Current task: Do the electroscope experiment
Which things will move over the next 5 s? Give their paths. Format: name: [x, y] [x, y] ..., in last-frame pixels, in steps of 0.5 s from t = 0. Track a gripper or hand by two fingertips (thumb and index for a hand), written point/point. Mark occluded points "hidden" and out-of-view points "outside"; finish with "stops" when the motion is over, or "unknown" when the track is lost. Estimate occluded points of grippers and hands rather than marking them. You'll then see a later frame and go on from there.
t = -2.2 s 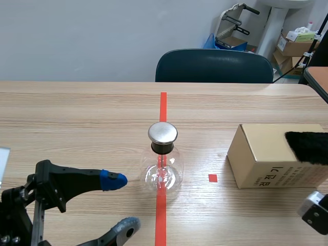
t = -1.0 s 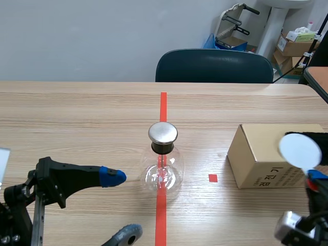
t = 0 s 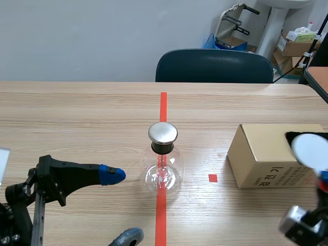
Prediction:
white disc with red handle: [314, 156] hidden hidden [321, 179] [321, 182] [322, 184] [323, 186] [325, 184] [327, 152] [323, 141] [302, 125]
robot's left gripper: [123, 179]/[138, 226] [123, 179]/[138, 226] [123, 179]/[138, 226] [123, 179]/[138, 226] [124, 179]/[138, 226] [123, 179]/[138, 226] [121, 181]/[131, 206] [123, 171]/[131, 191] [124, 175]/[127, 182] [123, 184]/[123, 184] [124, 178]/[124, 178]
robot's right gripper: [321, 180]/[321, 180] [325, 181]/[325, 180] outside [326, 186]/[326, 185] [327, 186]/outside [327, 186]/outside outside outside outside outside [290, 132]/[290, 131]

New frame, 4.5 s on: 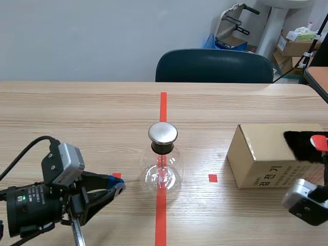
white disc with red handle: [323, 141] [302, 125] [280, 120] [264, 119] [274, 122] [269, 120] [253, 112] [240, 110] stops
human hand: outside outside outside outside outside [317, 127]/[302, 142] [297, 79]/[270, 115] [280, 64]/[255, 104] outside outside outside
robot's left gripper: [123, 184]/[123, 184] [124, 178]/[124, 178] [127, 172]/[127, 172] [121, 177]/[121, 177] [123, 180]/[123, 180] stops
robot's right gripper: outside [290, 132]/[290, 131] [247, 126]/[247, 125] [244, 126]/[245, 125] [253, 127]/[254, 126] [251, 126]/[251, 126] stops

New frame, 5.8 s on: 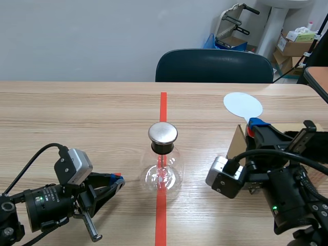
white disc with red handle: [244, 111] [231, 110] [218, 109] [200, 114] [179, 123] [175, 125] [196, 116] [216, 108] [231, 106] [233, 107] [187, 118]
robot's right gripper: [252, 126]/[252, 126] [247, 126]/[247, 126] [233, 121]/[234, 120] [202, 132]/[202, 131] [185, 141]/[185, 140] [182, 143]/[182, 143] [189, 139]/[189, 138] [233, 122]/[233, 121] [259, 119]/[259, 119] [239, 121]/[239, 120] [197, 135]/[197, 134]

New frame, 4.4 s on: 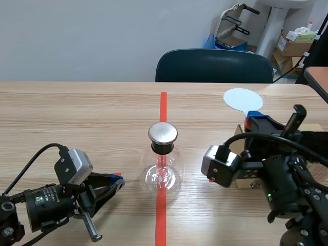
white disc with red handle: [244, 105] [191, 116] [171, 127] [168, 129] [211, 117] [254, 105] [265, 103] [265, 104] [265, 104] [253, 105] [236, 106]
robot's right gripper: [249, 120]/[249, 119] [204, 132]/[204, 131] [187, 142]/[187, 141] [186, 142]/[186, 142] [205, 131]/[205, 130] [260, 119]/[260, 118] [271, 119]/[271, 118] [270, 119]/[271, 118] [270, 119]/[271, 118] [270, 119]/[271, 118] [251, 120]/[251, 120]

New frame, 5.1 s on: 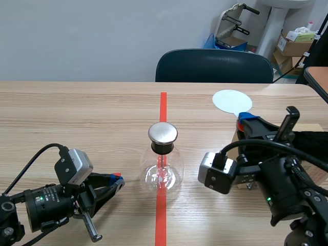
white disc with red handle: [233, 106] [185, 117] [174, 124] [171, 125] [170, 126] [168, 128] [167, 129] [168, 130] [168, 129] [169, 129] [185, 124]
robot's right gripper: [240, 122]/[240, 121] [199, 133]/[200, 132] [189, 139]/[189, 139] [188, 140]/[188, 140] [188, 140]/[188, 140] [185, 143]/[185, 143] [185, 144]/[185, 143] [185, 145]/[185, 144] [186, 143]/[186, 143] stops

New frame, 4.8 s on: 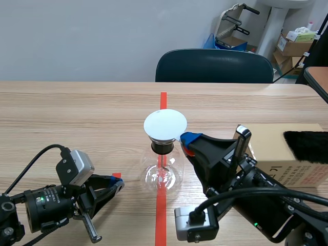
white disc with red handle: [169, 129] [210, 117] [252, 105] [276, 101] [257, 103] [204, 112] [180, 123] [172, 128] [174, 128] [216, 111] [265, 102]
robot's right gripper: [186, 143]/[186, 143] [206, 131]/[206, 130] [255, 117]/[255, 117] [290, 117]/[290, 117] [266, 117]/[266, 116] [212, 128]/[213, 127] [190, 141]/[190, 140] [184, 146]/[184, 145] [184, 146]/[184, 145] [217, 126]/[217, 125] [270, 118]/[271, 117]

